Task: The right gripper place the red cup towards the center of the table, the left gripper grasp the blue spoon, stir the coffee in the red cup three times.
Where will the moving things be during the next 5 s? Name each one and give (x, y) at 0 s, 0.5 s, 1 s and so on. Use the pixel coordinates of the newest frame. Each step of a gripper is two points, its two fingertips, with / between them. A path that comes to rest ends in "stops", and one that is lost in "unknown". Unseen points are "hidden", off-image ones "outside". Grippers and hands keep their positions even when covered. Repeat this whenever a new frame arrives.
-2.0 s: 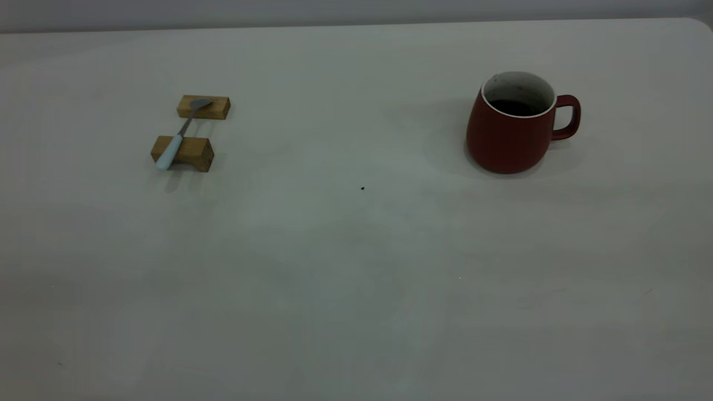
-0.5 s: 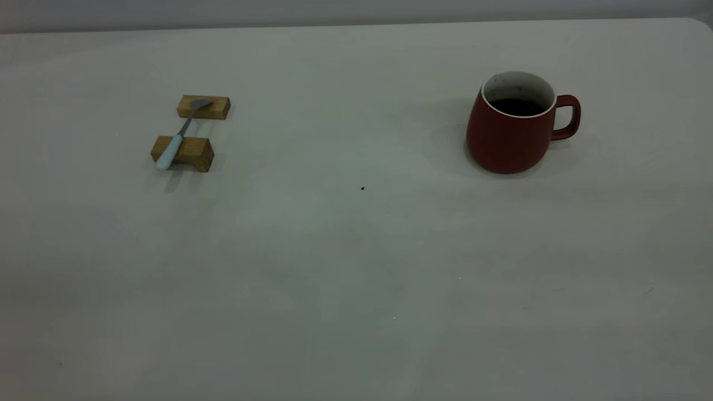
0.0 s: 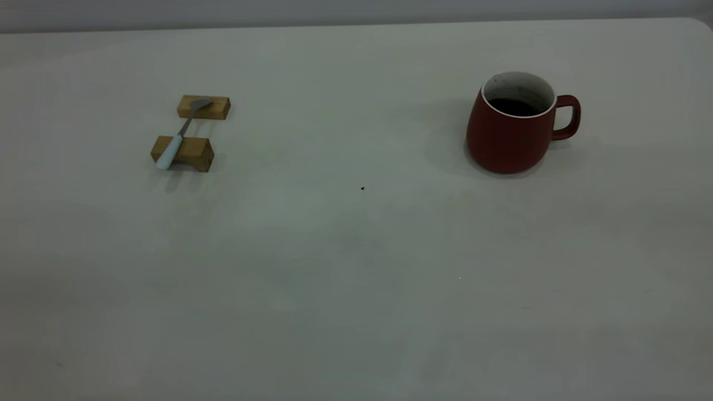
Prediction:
red cup: (517, 123) (517, 123) (517, 123) (517, 122) (517, 122) (514, 121) (490, 125) (468, 128) (440, 130) (413, 128) (386, 126)
robot's right gripper: outside outside outside (625, 84)/(651, 49) (576, 103)/(585, 67) (551, 134)/(550, 96) (529, 129)/(528, 104) (509, 132)/(509, 116) (480, 140)/(481, 123) (448, 144)/(449, 127) (419, 137)/(423, 120)

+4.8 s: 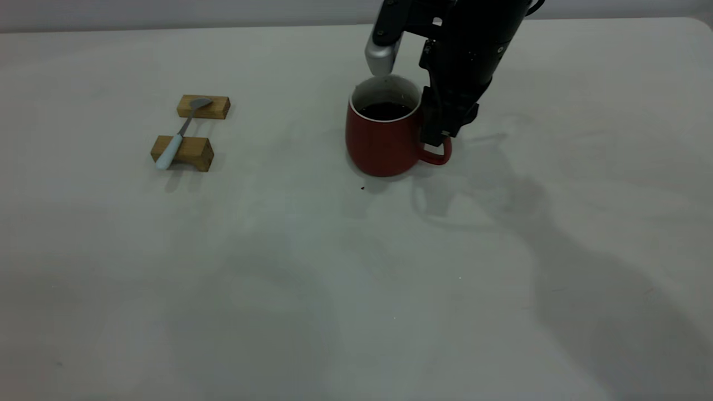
red cup: (391, 127) (374, 124) stops
robot's right gripper: (426, 139)/(429, 121) (401, 132)/(409, 111) (423, 58)/(448, 26) outside outside outside outside outside outside outside outside

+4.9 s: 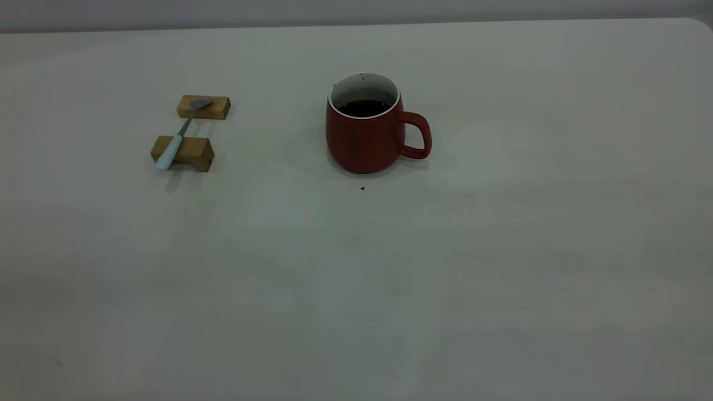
blue-handled spoon: (183, 135) (183, 135) (183, 135) (183, 135) (182, 135) (181, 134) (180, 134) (205, 74) (281, 34) (341, 39) (357, 75)
robot's left gripper: outside outside outside (35, 96)/(100, 93) (114, 157)/(167, 155) (138, 166)/(179, 165) (156, 171)/(170, 171) (196, 89)/(210, 80) outside outside (366, 36)/(364, 26)

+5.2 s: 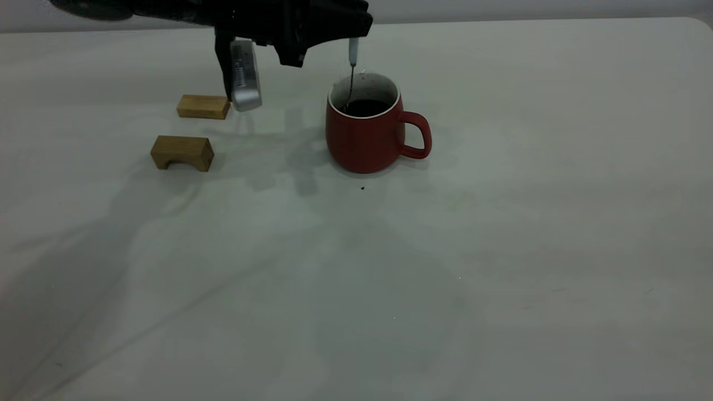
blue-handled spoon: (352, 74) (365, 102) (356, 86) (374, 86) (361, 82) (367, 87) (372, 92) (377, 95) (357, 90) (367, 99) (355, 108)
robot's left gripper: (367, 29)/(364, 19) (378, 54)/(376, 45) (370, 45)/(368, 34) (382, 37)/(380, 29) (375, 39)/(374, 27) (383, 49)/(380, 40) (374, 49)/(373, 38) (381, 55)/(380, 45) (370, 52)/(369, 40) (377, 57)/(376, 42) (369, 70)/(376, 32)

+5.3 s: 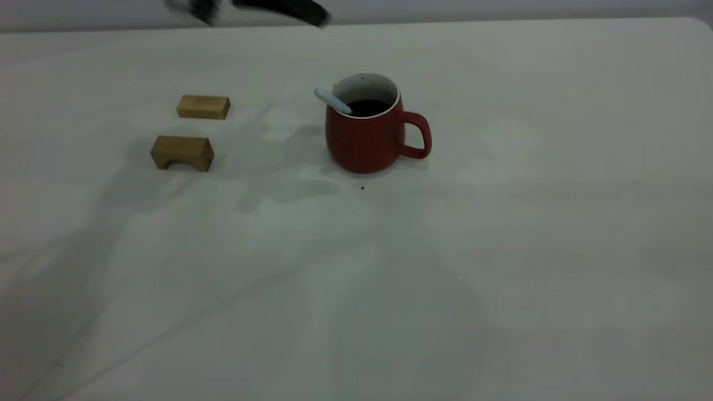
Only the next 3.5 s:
robot's left gripper: (316, 20)/outside outside outside outside outside outside stops

